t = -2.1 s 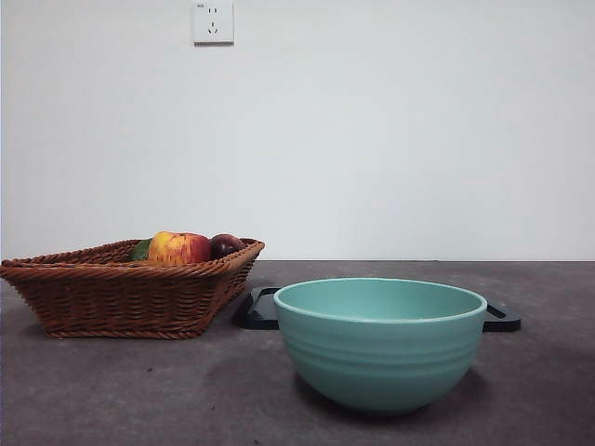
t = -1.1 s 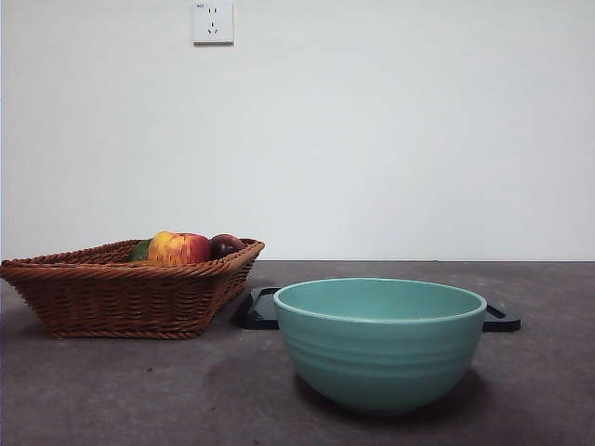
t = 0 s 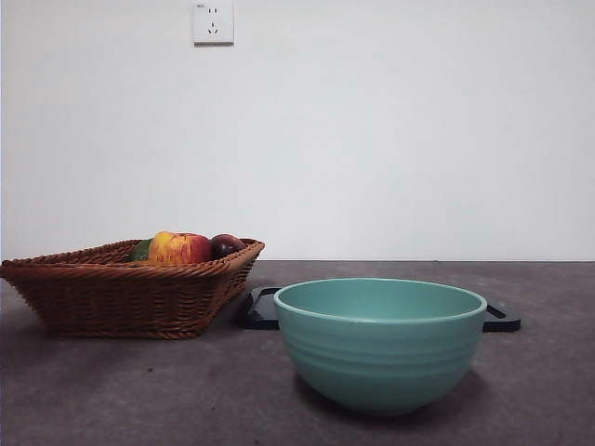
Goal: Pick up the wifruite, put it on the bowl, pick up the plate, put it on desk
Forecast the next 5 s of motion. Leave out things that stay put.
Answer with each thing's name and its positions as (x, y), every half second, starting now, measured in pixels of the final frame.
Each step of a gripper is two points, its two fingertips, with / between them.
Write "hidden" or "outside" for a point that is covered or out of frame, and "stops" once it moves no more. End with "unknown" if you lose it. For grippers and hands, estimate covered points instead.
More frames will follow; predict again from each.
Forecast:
brown kiwifruit: (141, 285) (141, 285) (141, 285) (141, 285) (140, 283) (164, 203) (287, 192) (367, 265) (386, 321) (393, 334) (393, 334)
left gripper: outside outside (70, 122)/(134, 89) (108, 231)/(166, 226) (119, 276)/(159, 279) (138, 193)/(181, 195) (254, 178)/(309, 177) (332, 251)/(392, 263) (351, 296)/(411, 312) (352, 284)/(411, 284) (260, 50)/(309, 10)

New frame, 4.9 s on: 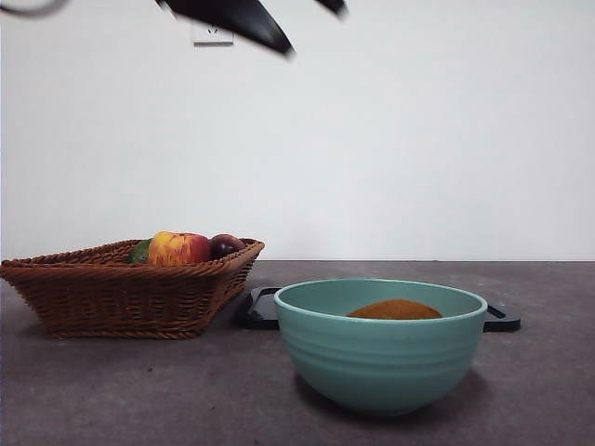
brown kiwifruit: (393, 334) (393, 334) (393, 334) (393, 334) (393, 334) (393, 334) (393, 334) (393, 334) (389, 332) (369, 249) (384, 236)
teal ribbed bowl: (380, 344) (380, 344) (380, 344) (380, 344) (380, 344) (380, 344) (380, 344) (380, 344) (374, 342) (355, 257) (372, 241)
left gripper: (290, 52)/(344, 13) (144, 45)/(176, 1) (99, 114)/(132, 29) stops
right gripper: outside outside outside outside (550, 89)/(571, 131) (459, 220)/(515, 249) (434, 280)/(474, 290) (429, 310)/(447, 308) (427, 307)/(442, 303) (403, 232)/(416, 229) (414, 219)/(425, 217)

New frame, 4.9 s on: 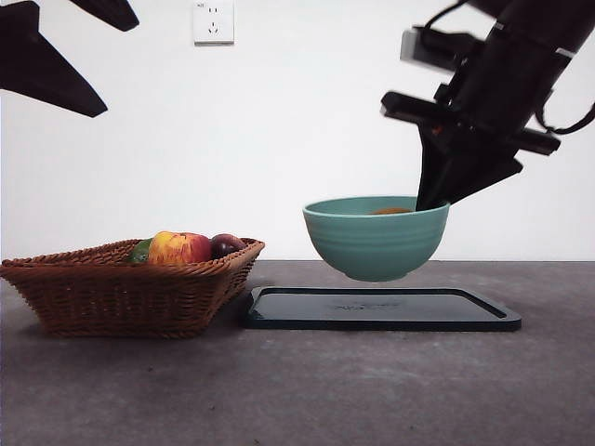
brown kiwifruit: (389, 232) (368, 251) (367, 276) hidden hidden hidden hidden hidden hidden hidden hidden
teal ribbed bowl: (376, 237) (357, 255) (356, 280) stops
left gripper: (101, 114)/(133, 28) (101, 114)/(133, 28) (101, 114)/(133, 28) (101, 114)/(133, 28) (101, 114)/(133, 28) (102, 114)/(133, 28) (102, 113)/(133, 28) (102, 113)/(133, 28) (102, 113)/(133, 28) (105, 111)/(135, 27) (161, 82)/(196, 23)
right gripper: (418, 215)/(430, 212) (395, 237)/(405, 236) (393, 263)/(404, 262) (389, 262)/(412, 265) (400, 195)/(428, 200) (447, 74)/(478, 86) (522, 9)/(546, 26) (570, 11)/(587, 43) (577, 16)/(593, 56) stops

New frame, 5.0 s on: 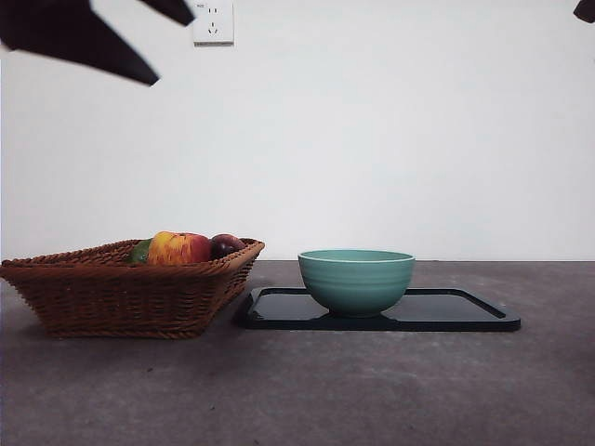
brown kiwifruit: hidden hidden hidden hidden hidden hidden (366, 259) (326, 60) hidden (146, 115) (132, 219)
left gripper: (155, 82)/(191, 21) (290, 89)/(325, 56) (336, 198)/(368, 186) (355, 257)/(381, 249) (357, 275)/(379, 271) (356, 286)/(378, 284) (354, 259)/(377, 259) (306, 55)/(331, 44) outside (119, 100)/(167, 98) (108, 208)/(156, 204)
right gripper: (577, 16)/(593, 56) (577, 16)/(593, 56) (581, 18)/(593, 57) (587, 20)/(593, 59) (588, 20)/(593, 59) (588, 21)/(593, 60) (588, 22)/(593, 61) (588, 22)/(593, 61) (588, 22)/(593, 61) (588, 22)/(593, 61) (576, 16)/(592, 58)

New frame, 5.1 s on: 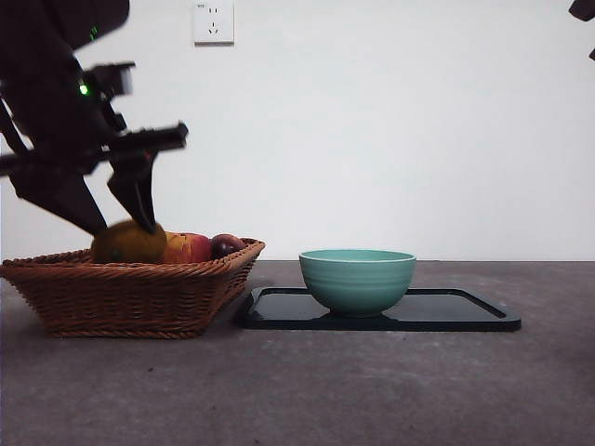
brown kiwifruit: (128, 246) (139, 282) stops
teal ribbed bowl: (357, 282) (357, 282) (357, 282) (357, 282) (357, 282) (357, 282) (357, 282) (357, 282) (356, 210) (403, 67) (433, 99)
left gripper: (105, 236)/(153, 232) (99, 270)/(166, 269) (124, 94)/(180, 48) (45, 78)/(82, 1) stops
right gripper: (573, 14)/(591, 58) (573, 14)/(591, 58) (573, 14)/(591, 58) (573, 15)/(591, 58) (565, 33)/(593, 68) (449, 96)/(501, 120) (390, 206)/(437, 219) (383, 263)/(408, 265) (393, 197)/(405, 198) (450, 53)/(462, 59) (488, 71)/(507, 78)

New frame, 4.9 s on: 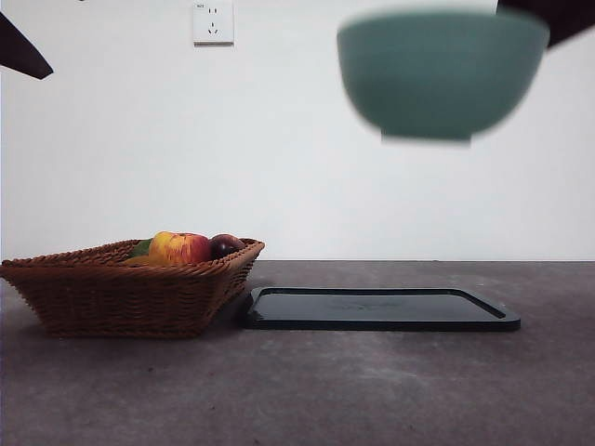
teal ribbed bowl: (441, 73) (376, 277) (373, 332) (377, 338) stops
left gripper: (47, 75)/(83, 0) (47, 75)/(83, 0) (46, 77)/(80, 0) (46, 77)/(80, 0) (46, 77)/(80, 0) (46, 77)/(80, 0) (46, 76)/(80, 2) (61, 45)/(70, 35) (61, 45)/(70, 35) outside outside
right gripper: (497, 46)/(517, 54) (423, 248)/(439, 246) (417, 293)/(438, 290) (406, 296)/(448, 295) (446, 112)/(491, 129) outside outside outside outside outside outside

